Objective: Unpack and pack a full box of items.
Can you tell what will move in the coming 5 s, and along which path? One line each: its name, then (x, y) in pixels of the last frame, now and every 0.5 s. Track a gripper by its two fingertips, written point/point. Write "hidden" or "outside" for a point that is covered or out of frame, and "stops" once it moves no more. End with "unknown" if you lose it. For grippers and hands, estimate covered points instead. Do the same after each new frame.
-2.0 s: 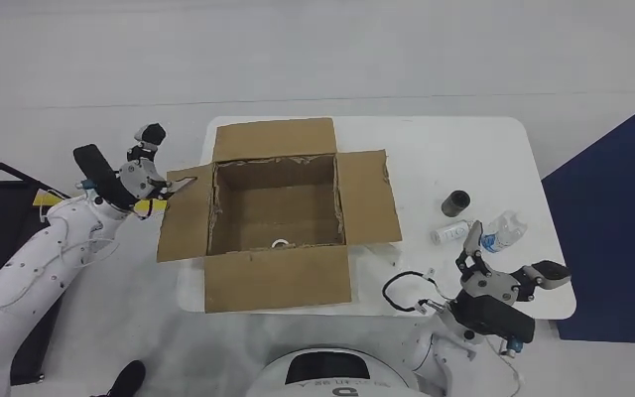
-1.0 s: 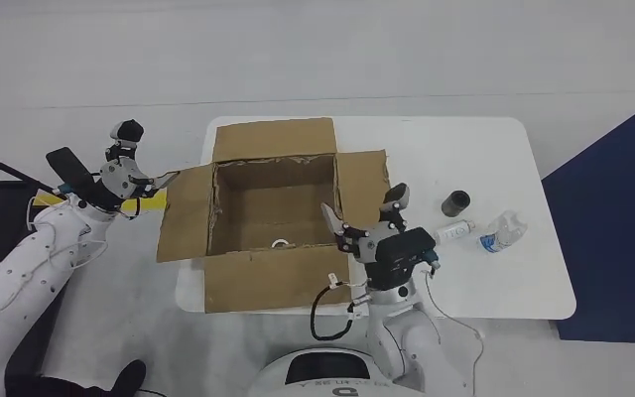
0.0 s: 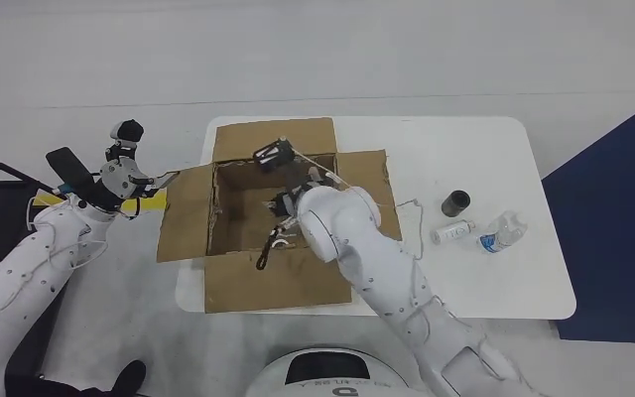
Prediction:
white tape roll: (281, 247) hidden hidden hidden hidden hidden hidden hidden (423, 254) (437, 249) (448, 252)
robot's right gripper: (261, 206)/(315, 174) (265, 232)/(291, 204) (275, 243)/(291, 220) (280, 248)/(293, 225) (287, 232)/(287, 231) (269, 203)/(269, 202) (281, 172)/(282, 172) (419, 192)/(420, 192) (431, 253)/(432, 253) (449, 252)/(450, 252) (450, 251)/(461, 254)

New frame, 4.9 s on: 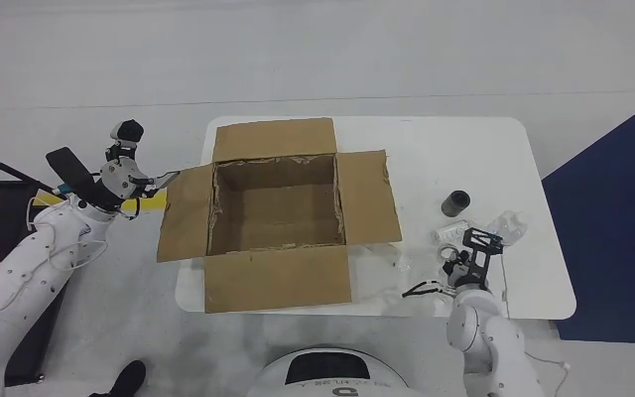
white tape roll: (447, 252) (451, 251) (454, 250) (456, 249) (456, 249) (456, 250) (456, 250) (455, 252) (454, 254) (442, 257) (426, 246)
robot's right gripper: (456, 252)/(458, 253) (444, 247)/(471, 254) (420, 250)/(480, 257) (419, 250)/(481, 257) (434, 241)/(491, 258) (462, 246)/(489, 257) (455, 247)/(478, 255) (455, 249)/(474, 255) (462, 252)/(463, 252) (461, 253)/(462, 253) (433, 237)/(433, 237)

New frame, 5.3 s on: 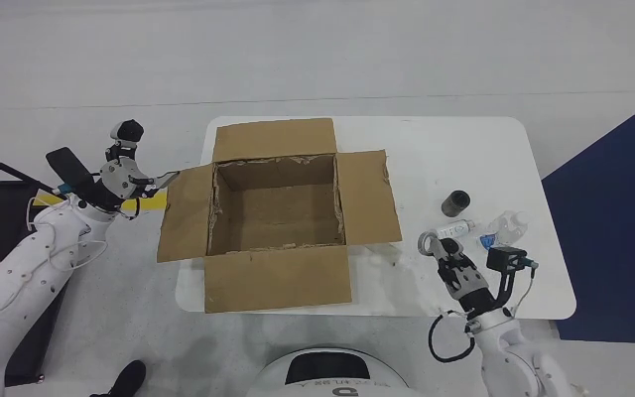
white tape roll: (429, 243) (343, 231) (293, 203) (296, 214) (297, 220) stops
clear plastic water bottle: (503, 232) (503, 232) (503, 232) (503, 232) (503, 232) (503, 232) (503, 232) (504, 231) (505, 229) (512, 223) (519, 214)
robot's right gripper: (435, 238)/(435, 238) (346, 222)/(347, 221) (300, 195)/(300, 195) (286, 190)/(310, 183) (455, 186)/(485, 194) (539, 198)/(555, 233) (515, 189)/(551, 228) (514, 196)/(548, 231) (488, 200)/(537, 234) (498, 207)/(527, 230) (515, 205)/(529, 218)

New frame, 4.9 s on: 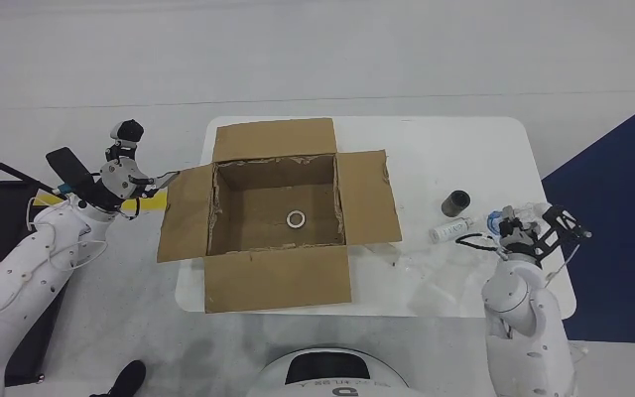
clear plastic water bottle: (518, 218) (475, 210) (366, 218) (305, 216) (306, 210) (305, 209) (305, 212) (314, 210) stops
robot's right gripper: (511, 207)/(525, 219) (495, 198)/(506, 203) (350, 229)/(363, 217) (294, 216)/(311, 205) (290, 206)/(308, 198) (290, 213)/(315, 200) (268, 222)/(326, 192) (375, 199)/(430, 189) (400, 192)/(450, 199) (431, 216)/(480, 243) (434, 223)/(462, 237)

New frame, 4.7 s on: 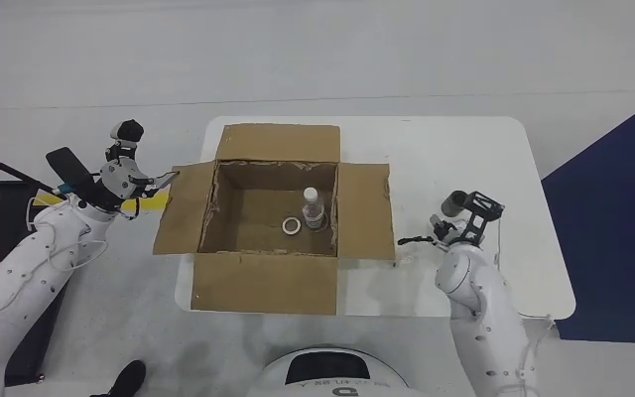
small white bottle: (450, 231) hidden hidden hidden (421, 205) (339, 224) (287, 236) (295, 242) (307, 248) stops
robot's right gripper: (430, 214)/(478, 240) (438, 233)/(455, 242) (446, 238)/(460, 246) (478, 219)/(490, 230) (430, 213)/(441, 213) (307, 235)/(323, 225) (283, 217)/(298, 210) (266, 221)/(315, 198) (367, 185)/(429, 183) (469, 192)/(503, 232) (468, 192)/(490, 215)

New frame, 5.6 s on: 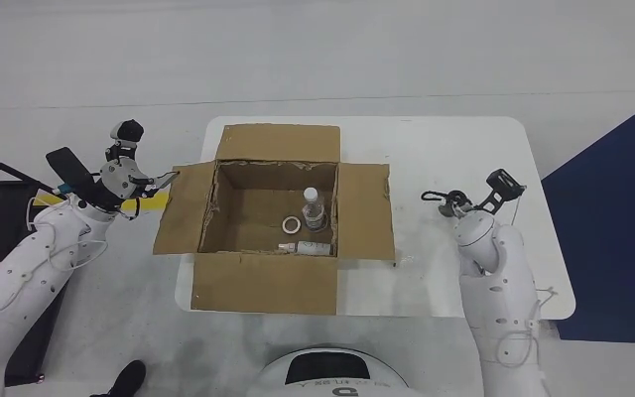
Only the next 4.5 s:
dark cylindrical cup: (452, 203) (452, 200) (404, 175) (352, 182) (299, 189) (247, 196) (256, 204) hidden hidden (277, 210)
robot's right gripper: (455, 196)/(472, 212) (464, 202)/(465, 202) (419, 174)/(419, 174) (334, 185)/(334, 185) (326, 187)/(327, 187) (252, 186)/(253, 186) (262, 195)/(262, 194) (273, 197)/(279, 194) (231, 180)/(261, 171) (304, 163)/(337, 163)

